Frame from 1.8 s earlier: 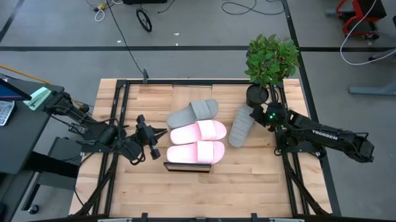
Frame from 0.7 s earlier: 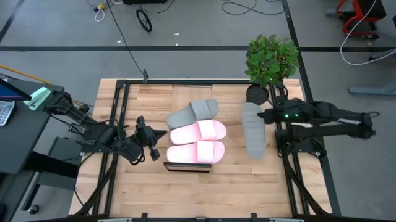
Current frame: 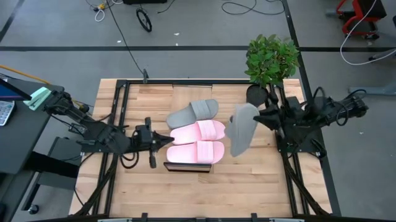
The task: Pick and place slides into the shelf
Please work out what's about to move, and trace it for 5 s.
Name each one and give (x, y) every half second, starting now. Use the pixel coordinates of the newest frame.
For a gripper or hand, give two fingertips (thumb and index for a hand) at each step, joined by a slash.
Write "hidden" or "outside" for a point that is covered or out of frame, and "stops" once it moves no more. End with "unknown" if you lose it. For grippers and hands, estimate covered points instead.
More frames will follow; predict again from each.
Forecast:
gray slide sandal: (242, 129) (235, 129) (238, 124) (215, 125) (212, 123) (208, 121) (204, 120) (200, 118) stops
robot's left gripper: (174, 139)/(174, 139) (176, 144)/(175, 147) (179, 146)/(178, 155) (185, 136)/(187, 146) (185, 137)/(187, 148) (184, 134)/(187, 145) (185, 136)/(186, 148) (188, 131)/(189, 141) (189, 130)/(191, 141) (188, 129)/(190, 139) (190, 129)/(190, 133)
robot's right gripper: (254, 116)/(253, 114) (254, 118)/(252, 115) (259, 108)/(257, 105) (236, 108)/(234, 105) (233, 106)/(231, 103) (230, 105)/(228, 102) (218, 104)/(217, 101) (221, 104)/(220, 101) (222, 100)/(221, 97) (220, 102)/(219, 99) (214, 105)/(210, 97)

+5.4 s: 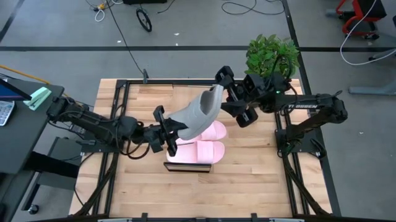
gray slide sandal: (200, 113) (202, 112) (204, 100) (198, 102) (193, 103) (188, 101) (184, 86) (184, 84) (187, 88) (191, 93) (197, 97)
pink slide sandal: (198, 132) (198, 132) (198, 132) (198, 132) (198, 132) (198, 132) (198, 132) (198, 132) (198, 132) (198, 135) (199, 141)
pink slide sandal: (196, 152) (196, 152) (196, 152) (196, 152) (196, 152) (196, 152) (196, 152) (196, 152) (196, 153) (195, 155) (195, 162)
robot's left gripper: (191, 124)/(192, 127) (188, 125)/(189, 127) (183, 117)/(185, 119) (179, 111)/(180, 113) (165, 110)/(165, 112) (162, 104)/(162, 106) (161, 89)/(161, 91) (167, 84)/(166, 86) (168, 88)/(167, 89) (174, 95)/(172, 96) (176, 98)/(175, 99)
robot's right gripper: (218, 107)/(210, 92) (218, 107)/(211, 92) (229, 115)/(227, 103) (237, 132)/(234, 121) (239, 139)/(236, 127) (236, 141)/(233, 128) (233, 144)/(230, 131) stops

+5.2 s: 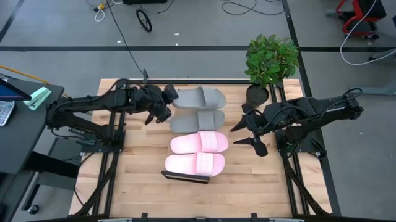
gray slide sandal: (199, 98) (204, 95) (207, 96) (207, 100) (209, 98) (213, 102) (215, 98) (210, 95) (204, 92) (201, 91) (199, 95)
human hand: outside outside outside outside outside (161, 220)/(152, 213) (162, 220)/(153, 213) (151, 220)/(143, 215) (141, 221)/(133, 217) outside outside
robot's left gripper: (177, 96)/(176, 98) (182, 96)/(181, 98) (183, 95)/(182, 97) (186, 98)/(185, 100) (187, 97)/(186, 99) (191, 100)/(191, 101) (193, 97)/(192, 98) (192, 95)/(191, 97) (183, 93)/(182, 94) (180, 93)/(179, 95) (179, 96)/(178, 98)

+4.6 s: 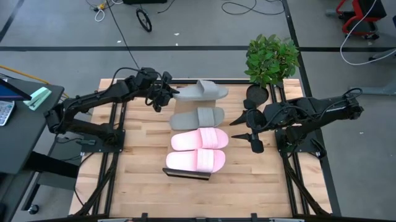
human hand: outside outside (137, 220)/(131, 215) (139, 220)/(134, 214) (142, 220)/(140, 214) (145, 220)/(145, 214) (150, 218)/(145, 214) outside outside outside outside
robot's left gripper: (179, 94)/(178, 95) (177, 97)/(177, 98) (175, 94)/(174, 96) (177, 95)/(176, 96) (177, 93)/(176, 94) (178, 95)/(177, 97) (178, 92)/(176, 96) (178, 89)/(175, 97) (176, 86)/(174, 95) (170, 85)/(169, 95) (167, 87)/(166, 97)
robot's right gripper: (231, 137)/(230, 126) (231, 137)/(229, 126) (231, 137)/(229, 125) (230, 137)/(229, 125) (229, 136)/(228, 125) (227, 130)/(229, 120) (227, 130)/(229, 120) (226, 127)/(229, 118) (227, 127)/(229, 118) (227, 125)/(230, 116) (232, 115)/(238, 109)

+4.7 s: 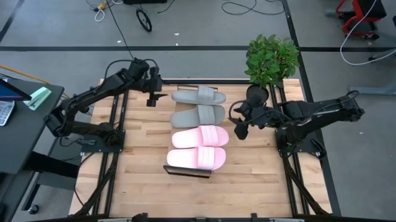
robot's left gripper: (169, 85)/(168, 95) (166, 92)/(165, 100) (169, 103)/(166, 111) (170, 107)/(166, 115) stops
robot's right gripper: (228, 119)/(233, 111) (232, 114)/(239, 109) (230, 115)/(234, 113) (227, 113)/(229, 114) (225, 114)/(227, 115) (222, 113)/(224, 114) (219, 115)/(221, 116) stops

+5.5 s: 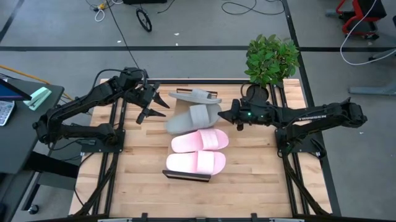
gray slide sandal: (195, 97) (197, 97) (199, 99) (200, 100) (200, 102) (200, 103) (200, 105) (201, 102) stops
gray slide sandal: (194, 119) (197, 117) (201, 117) (202, 118) (202, 118) (202, 119) (202, 120) (202, 117) stops
robot's right gripper: (218, 114)/(218, 114) (221, 111)/(222, 111) (226, 116)/(227, 116) (227, 119)/(227, 119) (226, 118)/(226, 118) (226, 118)/(226, 119) (227, 122)/(227, 122) (228, 117)/(228, 118) (228, 115)/(228, 116) (225, 119)/(226, 119) (225, 114)/(226, 115)

